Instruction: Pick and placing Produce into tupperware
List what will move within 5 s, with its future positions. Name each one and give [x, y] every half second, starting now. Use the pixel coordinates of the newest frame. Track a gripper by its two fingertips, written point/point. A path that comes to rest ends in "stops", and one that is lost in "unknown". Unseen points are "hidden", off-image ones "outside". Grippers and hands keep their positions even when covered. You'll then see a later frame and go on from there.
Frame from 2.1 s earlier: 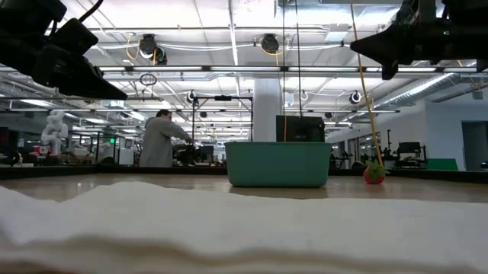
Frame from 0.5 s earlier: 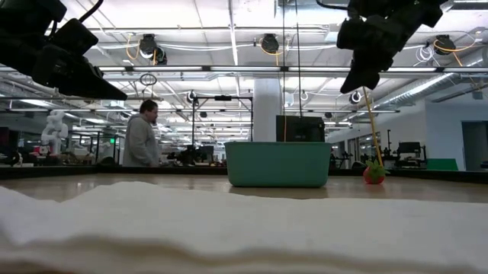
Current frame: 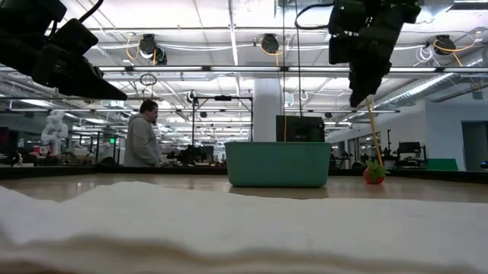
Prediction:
robot's right gripper: [351, 106]/[351, 106] [359, 113]/[359, 113] [363, 116]/[362, 116] [379, 137]/[366, 140] [385, 152]/[361, 152] [389, 163]/[365, 162] [385, 169]/[362, 167] [385, 182]/[362, 179] [384, 188]/[361, 184] [379, 187]/[362, 185] [375, 186]/[363, 184]

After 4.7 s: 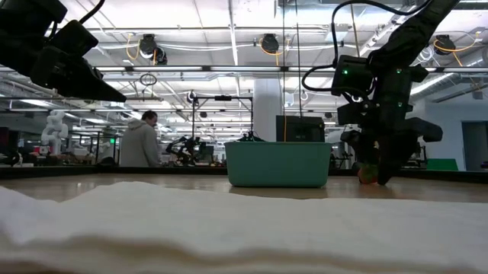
red toy strawberry: [369, 174] [367, 174] [366, 174] [366, 174] [365, 174] [363, 171] [357, 160] [345, 139] [333, 119] [323, 108] [304, 79]
robot's right gripper: [378, 187]/[363, 185] [374, 186]/[362, 184] [373, 186]/[355, 182] [375, 187]/[351, 181] [374, 186]/[356, 183] [371, 184]/[357, 182] [359, 168]/[349, 166] [340, 135]/[332, 135] [337, 127]/[329, 128] [323, 114]/[317, 116] [303, 81]/[299, 85]

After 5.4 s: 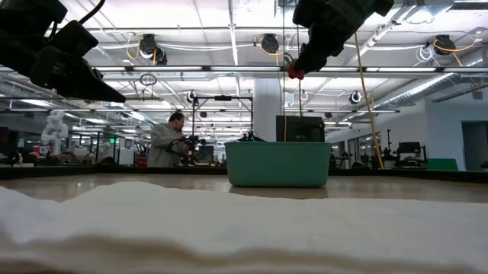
red toy strawberry: [295, 69] [295, 69] [285, 78] [271, 81] [257, 87] [247, 106] [244, 121] [243, 127] [238, 124] [238, 134] [241, 144]
robot's right gripper: [293, 70]/[290, 76] [293, 70]/[290, 76] [283, 77]/[280, 84] [267, 91]/[264, 99] [252, 71]/[250, 80] [238, 87]/[236, 95] [238, 126]/[237, 133] [247, 131]/[240, 134] [238, 126]/[233, 128] [238, 147]/[233, 149] [246, 155]/[240, 156]

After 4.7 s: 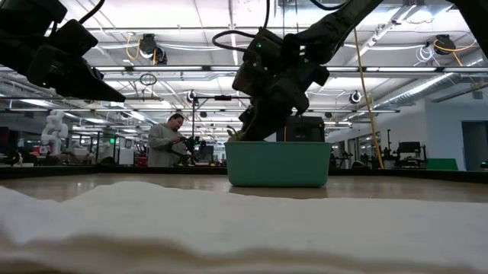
robot's right gripper: [238, 146]/[234, 149] [244, 154]/[237, 154] [244, 154]/[239, 156] [246, 157]/[242, 159] [255, 162]/[252, 166] [255, 163]/[251, 167] [254, 166]/[252, 169] [253, 167]/[251, 169] [257, 172]/[253, 173] stops

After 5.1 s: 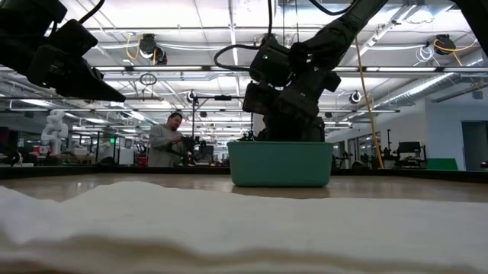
robot's right gripper: [257, 168]/[254, 172] [257, 168]/[255, 172] [261, 189]/[258, 194] [260, 190]/[256, 195] [259, 186]/[254, 188] [256, 181]/[252, 182] [253, 181]/[250, 181] [247, 170]/[245, 171] [250, 158]/[247, 160] [248, 151]/[247, 153] [247, 151]/[247, 151]

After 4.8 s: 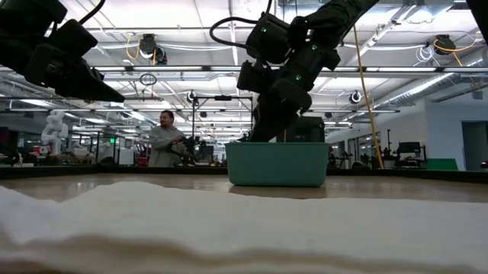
robot's left gripper: [123, 101]/[122, 100] [124, 99]/[123, 99] [124, 99]/[123, 98] [125, 97]/[124, 97] [125, 97]/[124, 97] [124, 97]/[124, 96] [127, 89]/[127, 88] [136, 73]/[135, 72] [140, 70]/[139, 70] [137, 96]/[137, 95] [151, 100]/[151, 99]
robot's right gripper: [247, 152]/[247, 152] [244, 122]/[244, 122] [253, 53]/[253, 53] [260, 32]/[260, 32] [271, 28]/[271, 28] [312, 25]/[312, 25] [336, 46]/[336, 46] [345, 69]/[345, 69] [351, 85]/[351, 85] [352, 104]/[352, 104] [345, 124]/[345, 124]

